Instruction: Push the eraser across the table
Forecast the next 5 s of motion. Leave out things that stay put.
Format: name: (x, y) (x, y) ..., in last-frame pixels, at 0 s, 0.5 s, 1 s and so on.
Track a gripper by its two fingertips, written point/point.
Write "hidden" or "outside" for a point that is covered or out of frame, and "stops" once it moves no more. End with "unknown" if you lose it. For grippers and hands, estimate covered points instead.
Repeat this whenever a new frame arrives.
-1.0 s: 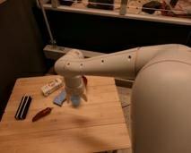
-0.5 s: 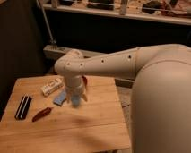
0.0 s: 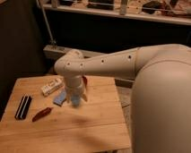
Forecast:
robot's right gripper: (67, 100)/(86, 98) (67, 100)/(86, 98) (67, 100)/(86, 98) (67, 100)/(86, 98) (66, 99)/(84, 95) (57, 97)/(72, 87) (49, 101)/(59, 87) (41, 106)/(47, 90) (36, 111)/(41, 95) (31, 115)/(36, 99) (26, 113)/(30, 97)

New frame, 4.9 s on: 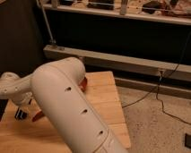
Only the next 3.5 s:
black eraser with white stripes: (24, 108) (24, 108) (23, 108) (22, 108) (18, 110) (10, 114) hidden hidden
robot's right gripper: (26, 114)/(31, 98) (24, 113)/(28, 97) (24, 115)/(28, 99) (21, 117)/(25, 101) (16, 121)/(19, 105) (8, 124)/(11, 108) outside outside

